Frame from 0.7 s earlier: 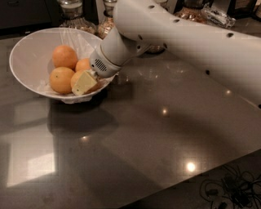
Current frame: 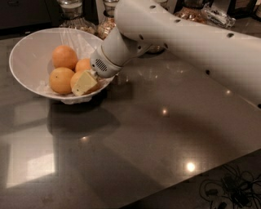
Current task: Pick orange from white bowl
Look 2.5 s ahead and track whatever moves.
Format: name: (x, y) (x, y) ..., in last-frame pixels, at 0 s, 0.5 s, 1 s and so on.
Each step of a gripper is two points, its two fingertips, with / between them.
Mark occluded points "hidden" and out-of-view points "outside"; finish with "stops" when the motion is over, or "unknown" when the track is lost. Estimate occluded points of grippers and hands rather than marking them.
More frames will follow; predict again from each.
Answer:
orange: (85, 82) (85, 82) (85, 82) (82, 74) (84, 62) (87, 53)
robot gripper with yellow fingers: (76, 93)/(82, 77) (76, 93)/(82, 77) (76, 93)/(82, 77) (73, 85)/(79, 68) (76, 74)/(81, 57) (79, 65)/(84, 48)

